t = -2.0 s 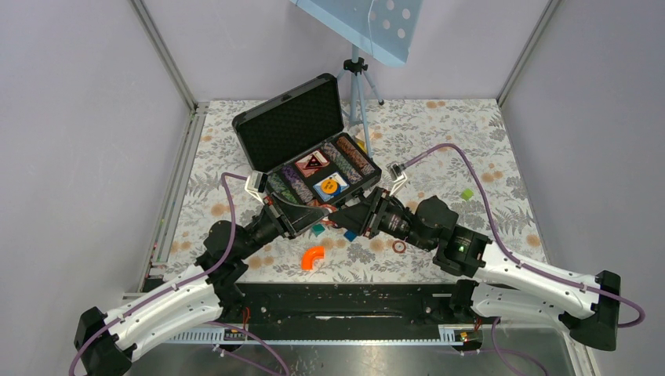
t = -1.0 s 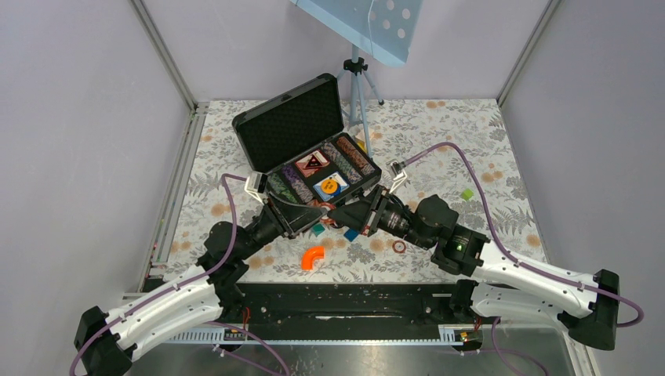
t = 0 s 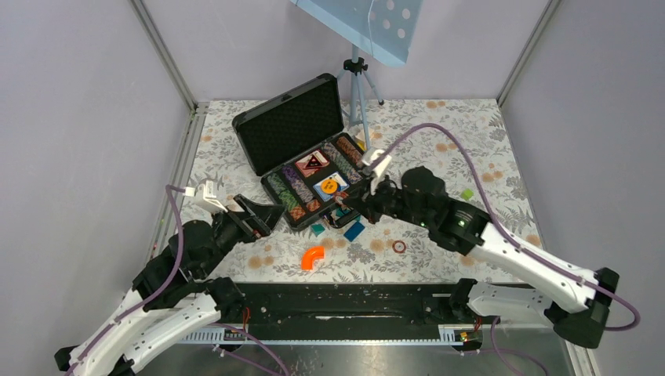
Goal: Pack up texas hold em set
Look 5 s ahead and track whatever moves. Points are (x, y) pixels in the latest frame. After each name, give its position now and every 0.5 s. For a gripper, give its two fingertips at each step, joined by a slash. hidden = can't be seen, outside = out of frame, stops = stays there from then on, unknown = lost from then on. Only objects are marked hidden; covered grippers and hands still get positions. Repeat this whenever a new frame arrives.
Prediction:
robot's left gripper: (264, 212)/(285, 205) (239, 209)/(267, 203) (230, 208)/(257, 200) stops
robot's right gripper: (344, 197)/(344, 197) (329, 197)/(329, 197) (326, 204)/(326, 204) (323, 206)/(323, 206) (319, 206)/(319, 206) (317, 205)/(317, 205) (315, 202)/(315, 202) (318, 206)/(318, 206) stops

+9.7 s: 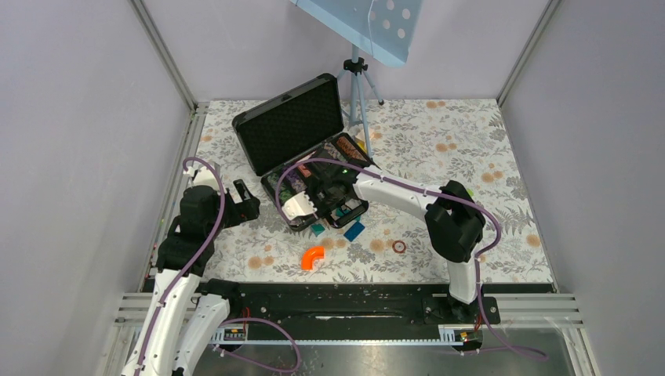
robot's right gripper: (315, 201)/(315, 201) (317, 203)/(317, 203) (315, 203)/(315, 203) (315, 203)/(315, 203) (316, 208)/(312, 203) (319, 214)/(311, 201) (315, 209)/(311, 203) (314, 209)/(310, 203) (314, 209)/(310, 202) (314, 207)/(311, 201) (333, 202)/(339, 186)

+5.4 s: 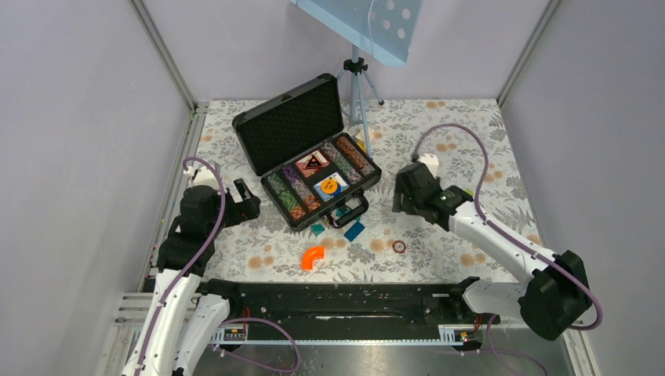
red and white poker chip: (399, 246) (399, 246) (399, 246) (399, 246) (400, 247) (399, 247) (399, 247) (396, 249) (431, 247) (442, 246) (442, 246)
robot's right gripper: (397, 203)/(419, 205) (400, 236)/(421, 242) (395, 239)/(415, 245) (395, 242)/(411, 245) (393, 243)/(408, 246) (392, 245)/(407, 247) (393, 246)/(405, 248) (391, 247)/(402, 248) (384, 237)/(395, 237) (411, 241)/(433, 249) (429, 233)/(449, 246)

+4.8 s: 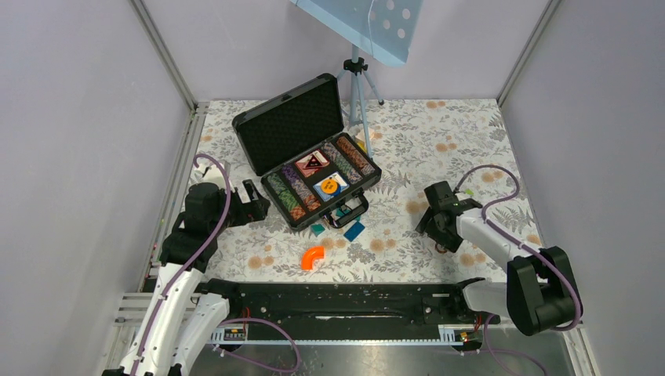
red and white poker chip: (442, 246) (442, 246) (440, 246) (437, 248) (430, 251) (426, 253) (423, 255) (416, 254) (410, 252) (404, 249) (394, 243)
robot's right gripper: (424, 234)/(445, 247) (432, 231)/(451, 244) (431, 229)/(451, 244) (430, 231)/(445, 242) (416, 235)/(432, 243) (417, 245)/(432, 252) (413, 252)/(429, 259) (409, 252)/(424, 256) (404, 248)/(416, 251) (399, 248)/(411, 249) (390, 241)/(401, 242)

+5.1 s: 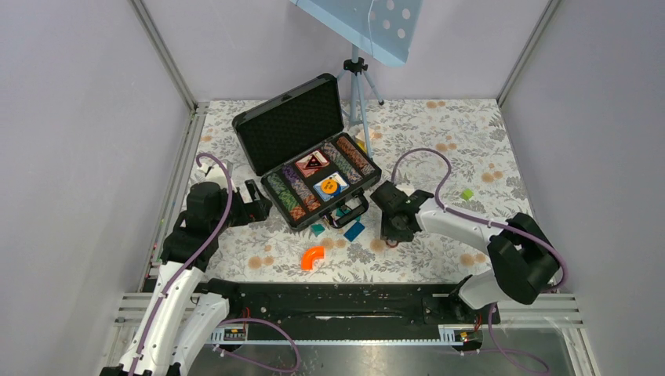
red and white poker chip: (392, 241) (362, 211) (339, 192) (321, 190) (304, 198) (297, 202) (298, 205) stops
robot's right gripper: (387, 238)/(398, 239) (358, 211)/(369, 211) (329, 182)/(340, 180) (316, 188)/(327, 186) (294, 197)/(305, 194) (292, 205)/(302, 202) (289, 207)/(305, 202) (293, 206)/(301, 203) (295, 203)/(301, 201) (301, 197)/(304, 196) (302, 198)/(306, 197)

